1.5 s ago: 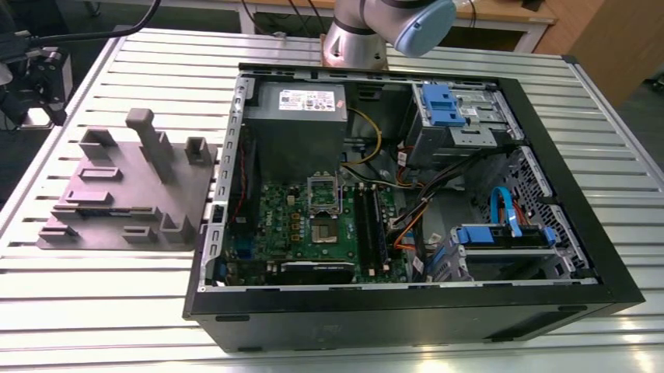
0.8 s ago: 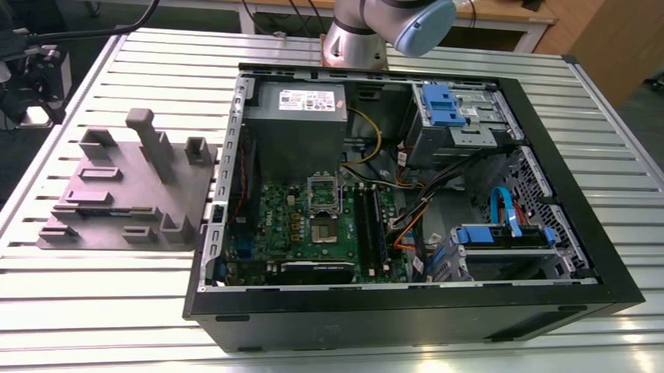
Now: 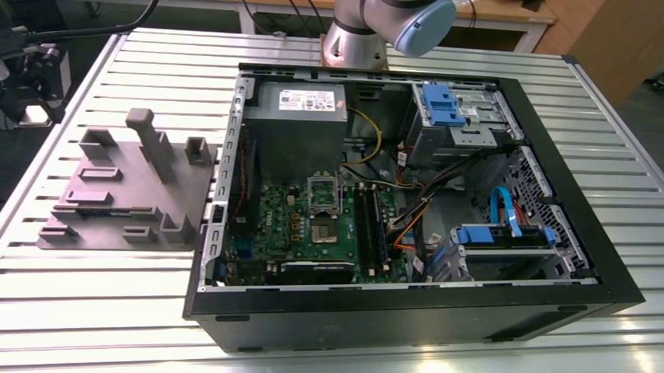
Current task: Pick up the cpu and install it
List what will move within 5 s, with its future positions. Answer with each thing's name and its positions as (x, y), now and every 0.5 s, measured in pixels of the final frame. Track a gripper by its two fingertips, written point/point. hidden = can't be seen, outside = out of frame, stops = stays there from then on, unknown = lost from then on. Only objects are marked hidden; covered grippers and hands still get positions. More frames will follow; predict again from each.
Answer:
silver CPU chip: (34, 115) (34, 114) (33, 114) (33, 113) (32, 112) (31, 111) (30, 109) (29, 107) stops

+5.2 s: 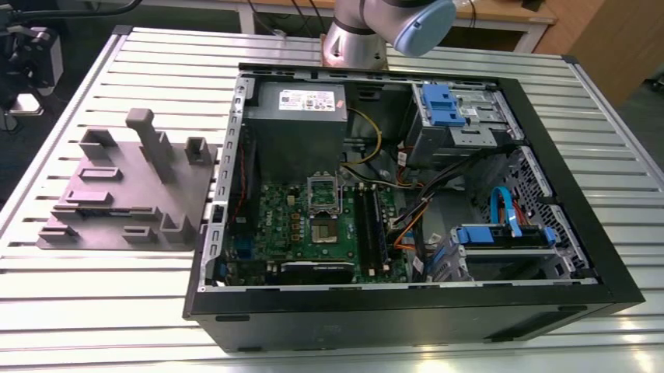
silver CPU chip: (26, 104) (23, 100) (20, 97) (18, 94) (16, 91) (13, 88) (11, 85) (9, 82) (7, 79) stops
gripper: (51, 111)/(15, 110) (48, 108)/(12, 107) (46, 105)/(9, 104) (44, 102)/(7, 101) (42, 101)/(5, 99) (40, 98)/(2, 96) (37, 95)/outside (35, 92)/outside (32, 88)/outside stops

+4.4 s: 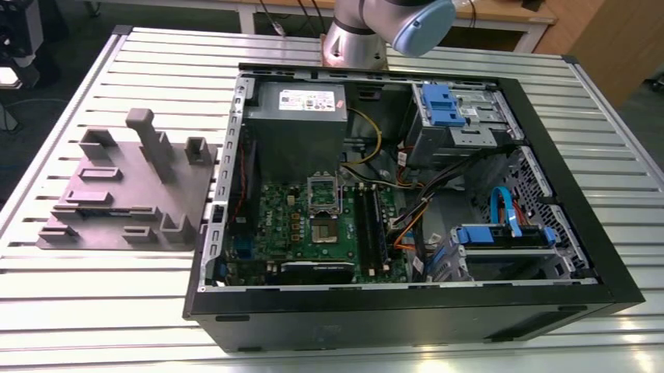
silver CPU chip: (5, 77) (5, 77) (7, 77) (10, 77) (13, 77) (16, 77) (18, 77) (21, 77) stops
gripper: (30, 86)/outside (30, 86)/outside (32, 86)/outside (36, 86)/outside (39, 86)/(1, 84) (42, 87)/(4, 84) (44, 87)/(6, 84) (46, 87)/(8, 85) stops

